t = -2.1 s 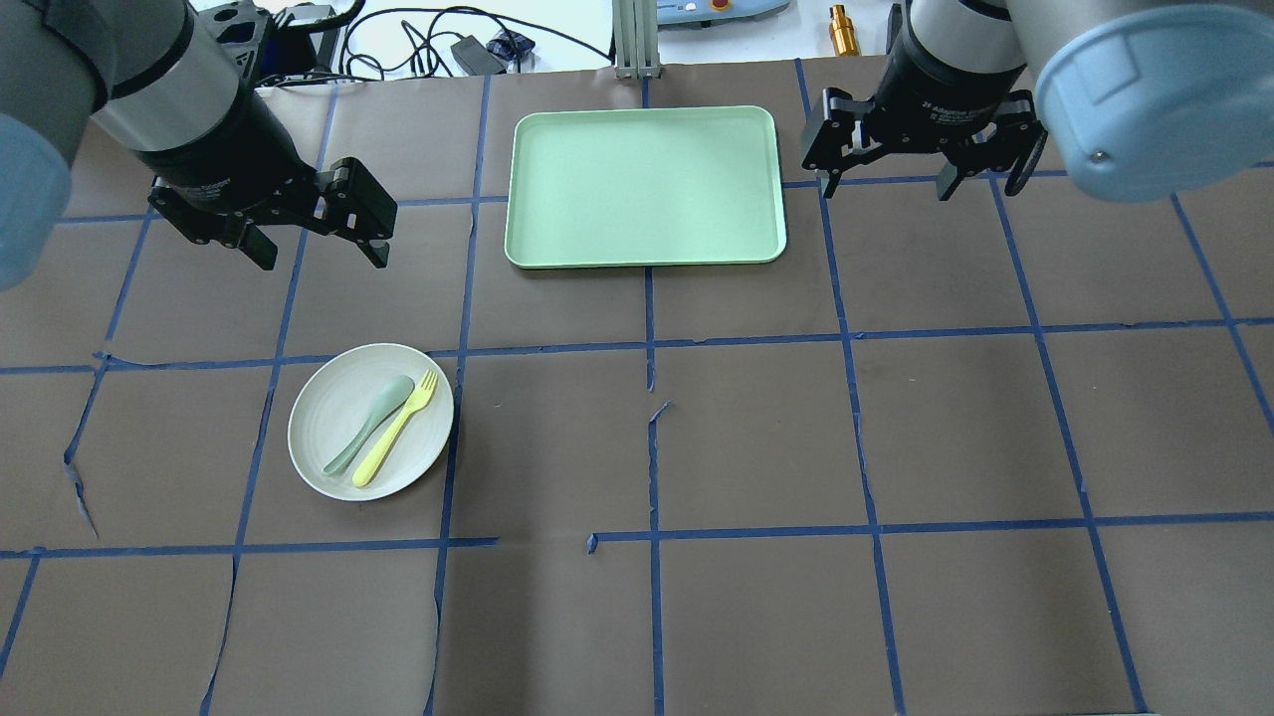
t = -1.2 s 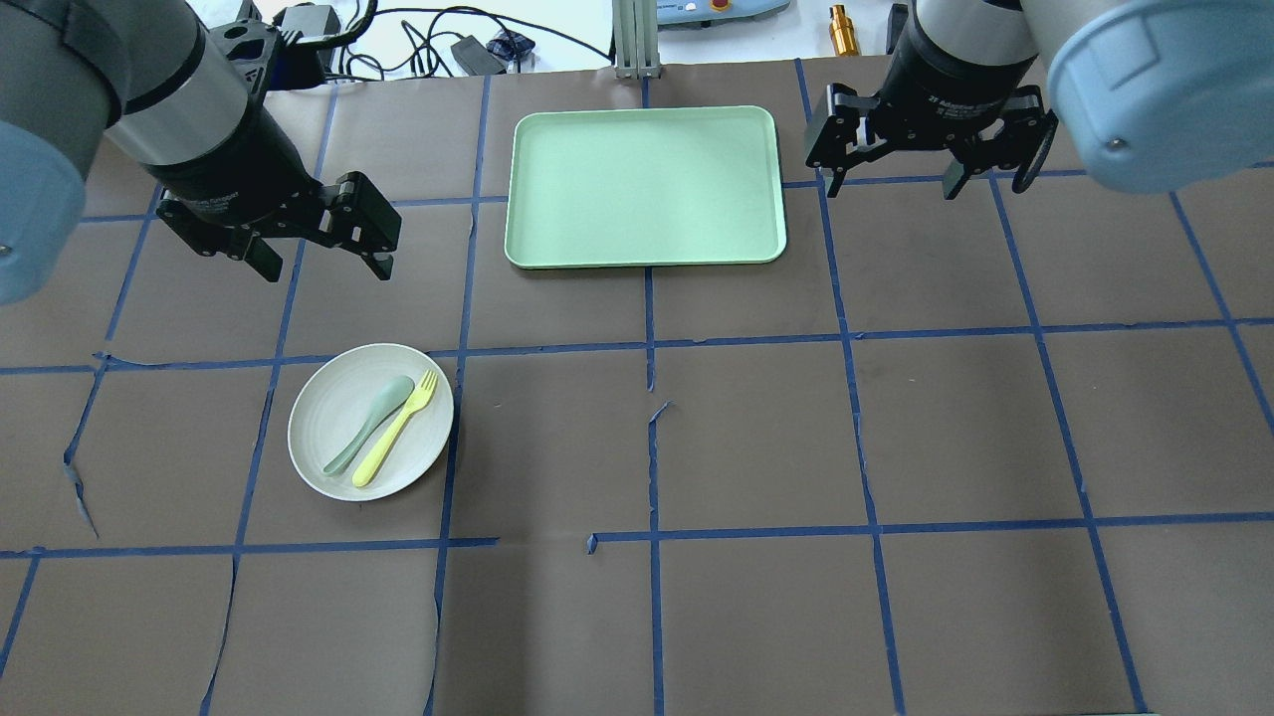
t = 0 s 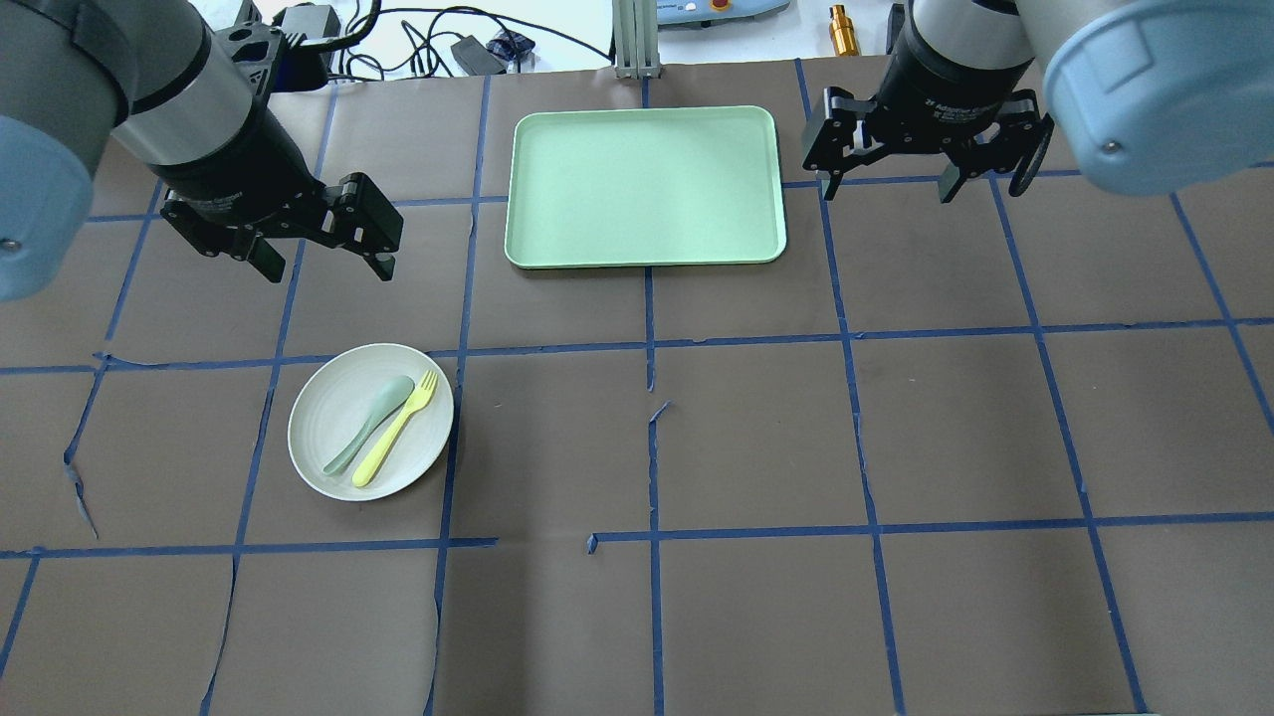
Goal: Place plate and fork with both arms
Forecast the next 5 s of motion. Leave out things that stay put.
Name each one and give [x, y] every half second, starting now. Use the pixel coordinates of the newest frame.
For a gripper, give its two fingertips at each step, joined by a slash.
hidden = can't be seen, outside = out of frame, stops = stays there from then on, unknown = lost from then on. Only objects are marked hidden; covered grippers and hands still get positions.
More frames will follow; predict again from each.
white round plate: [370, 422] [370, 422] [370, 422] [370, 422] [370, 422] [370, 421] [375, 417] [412, 364] [480, 268] [570, 185] [620, 152]
yellow plastic fork: [396, 428] [396, 428] [396, 428] [396, 428] [396, 428] [396, 428] [398, 426] [434, 373] [502, 272] [587, 187] [634, 156]
pale green spoon: [372, 422] [372, 422] [372, 422] [372, 422] [372, 422] [372, 422] [372, 420] [408, 372] [477, 278] [563, 195] [613, 163]
robot's left gripper: [286, 274]/[387, 271] [289, 276]/[389, 273] [240, 316]/[327, 318] [222, 382]/[295, 386] [259, 422]/[317, 425] [287, 429]/[316, 431] [294, 429]/[298, 429] [336, 376]/[339, 374] [413, 294]/[415, 292] [506, 221]/[508, 219] [556, 192]/[558, 190]

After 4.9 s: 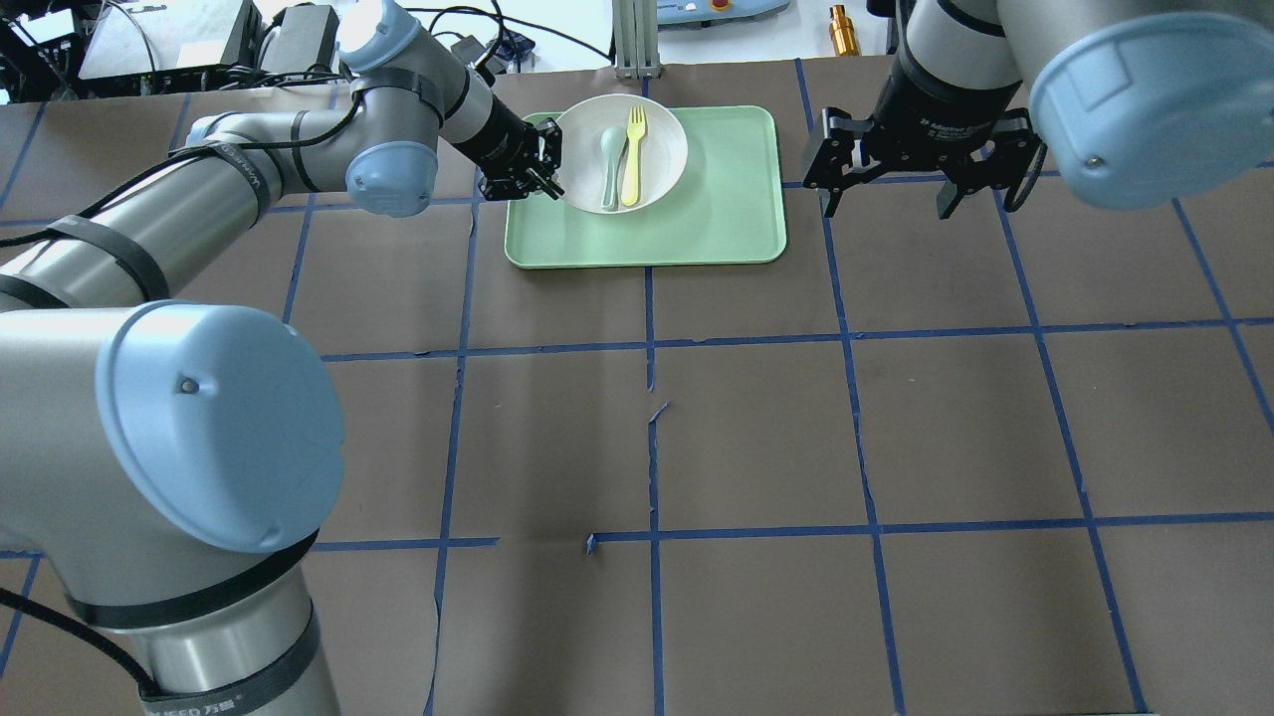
robot's left gripper: [553, 193]/[555, 191] [569, 185]/[571, 183] [577, 186]/[579, 184] [559, 196]/[587, 171] [456, 223]/[516, 194] [360, 263]/[437, 246] [320, 251]/[412, 232] [313, 242]/[408, 227] [311, 243]/[406, 227] [316, 256]/[411, 240] [319, 266]/[413, 250]
robot's right gripper: [834, 207]/[938, 210] [834, 207]/[938, 210] [834, 207]/[938, 210] [833, 206]/[937, 209] [833, 206]/[938, 208] [834, 205]/[938, 208] [834, 206]/[938, 208] [853, 207]/[959, 205] [806, 185]/[902, 178] [727, 122]/[804, 124] [658, 139]/[716, 145]

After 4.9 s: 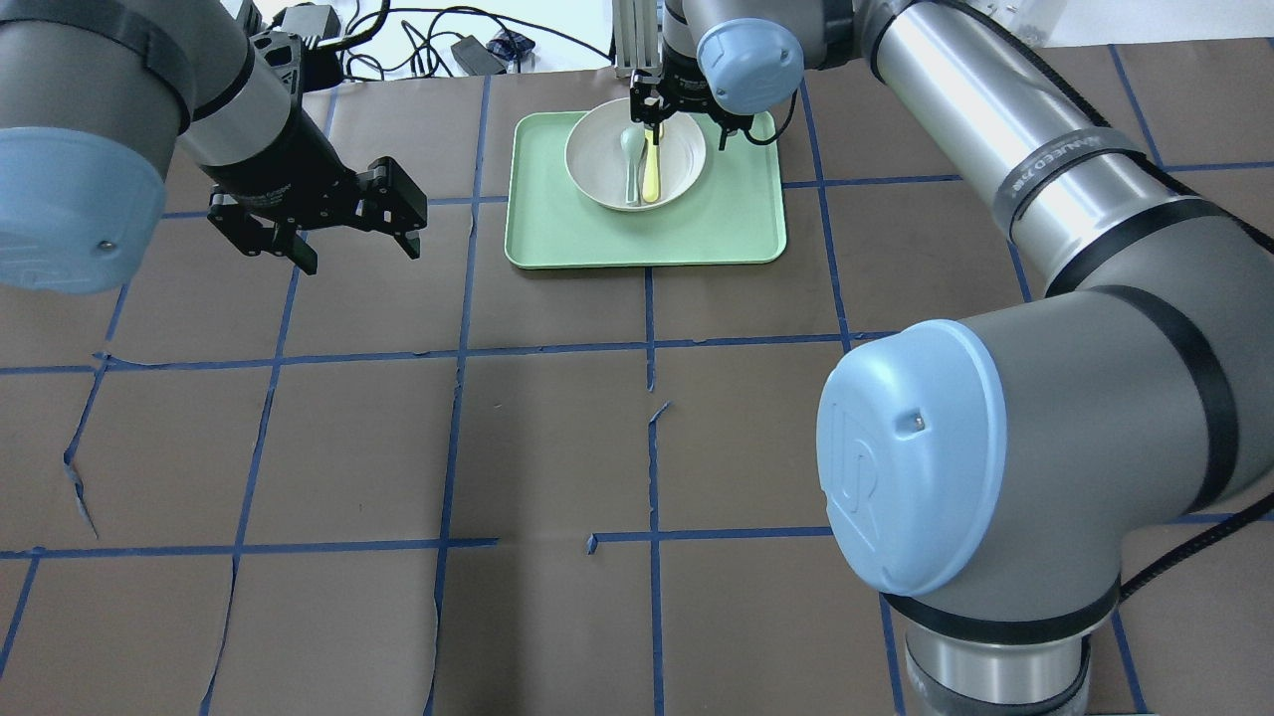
robot's right gripper: [664, 136]/[724, 142] [648, 150]/[686, 155] [642, 152]/[676, 158] [644, 155]/[672, 160] [645, 158]/[670, 162] [639, 169]/[665, 173] [637, 165]/[662, 168] [642, 169]/[657, 171] [645, 171]/[658, 173] stops

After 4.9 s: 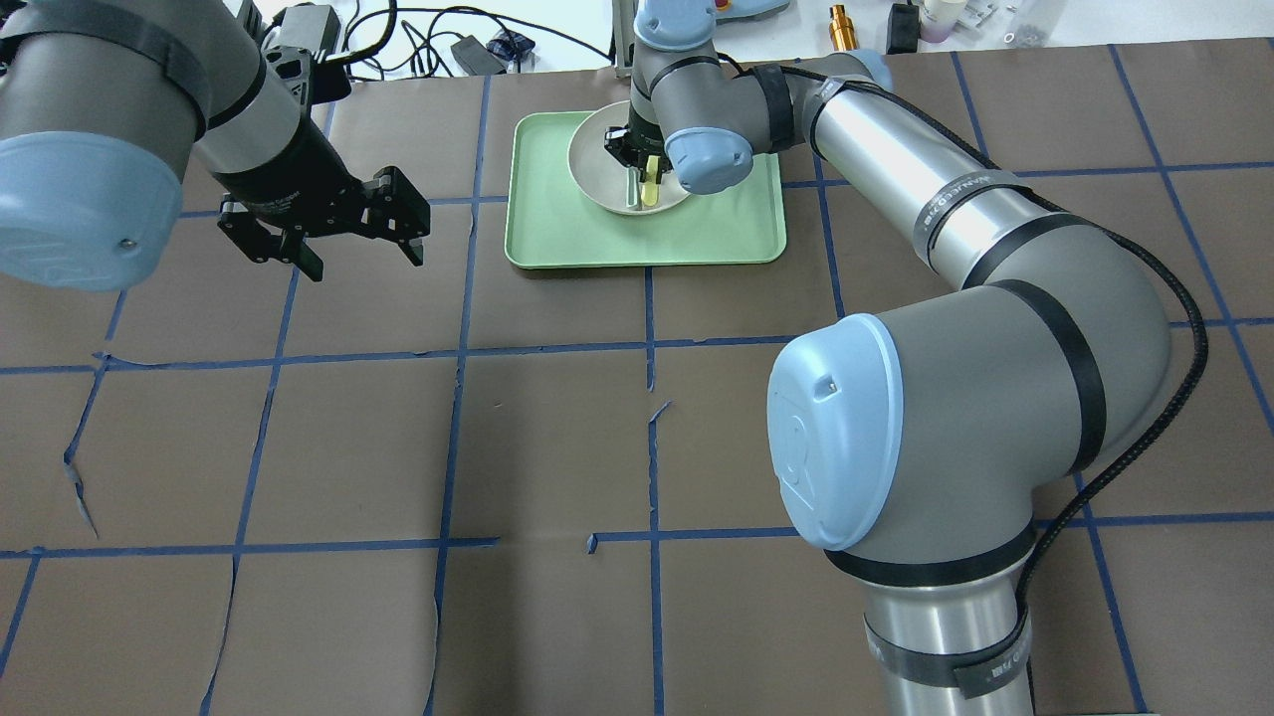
yellow plastic fork: [653, 159] [651, 159] [649, 159] [647, 159] [647, 159] [647, 159] [648, 159] [649, 160] [650, 162] [667, 154] [701, 136]
robot's right gripper: [651, 175]/[662, 176] [656, 163]/[657, 163] [657, 170]/[661, 170] [654, 172]/[665, 174] [647, 168]/[668, 170] [646, 170]/[666, 173] [645, 172]/[664, 175] [644, 177]/[662, 180] [648, 184]/[660, 186] [653, 175]/[662, 176] [702, 153]/[711, 153]

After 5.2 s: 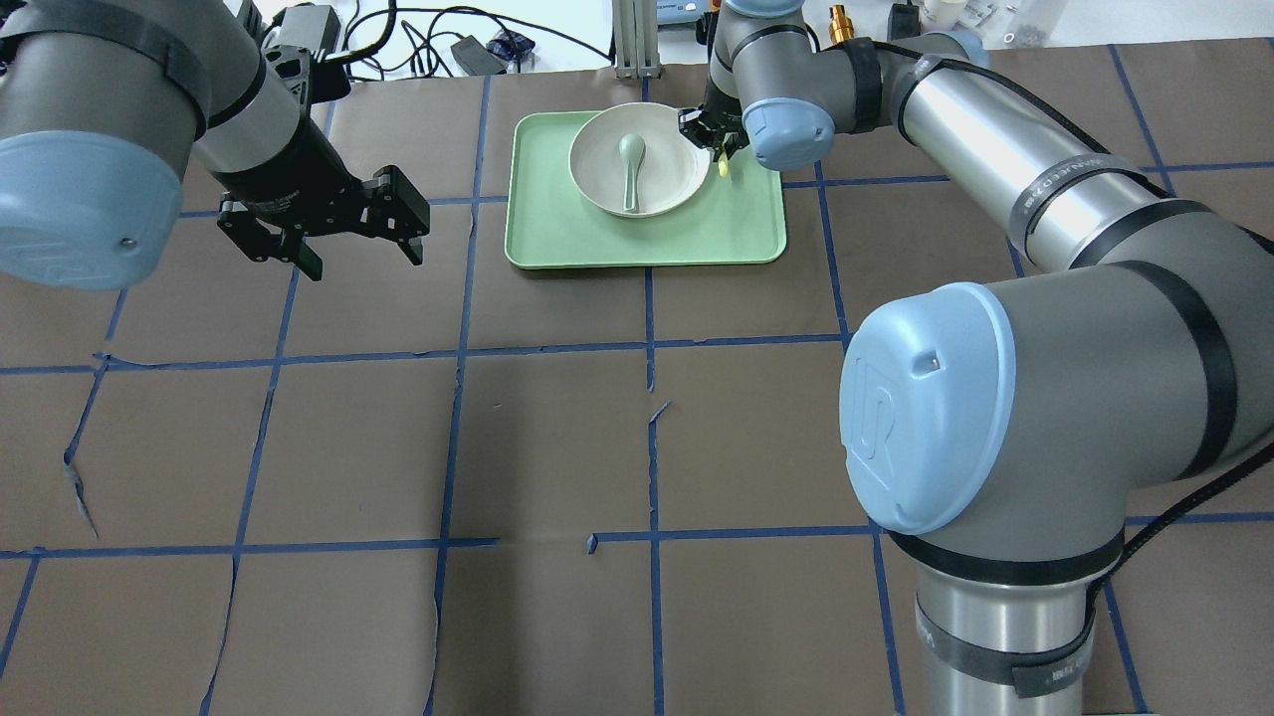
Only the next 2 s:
yellow plastic fork: [723, 131] [733, 152] [733, 163] stops
robot's right gripper: [722, 154]/[731, 154] [742, 176]/[754, 175] [732, 190]/[792, 187] [776, 198]/[852, 196] [832, 223]/[924, 222]

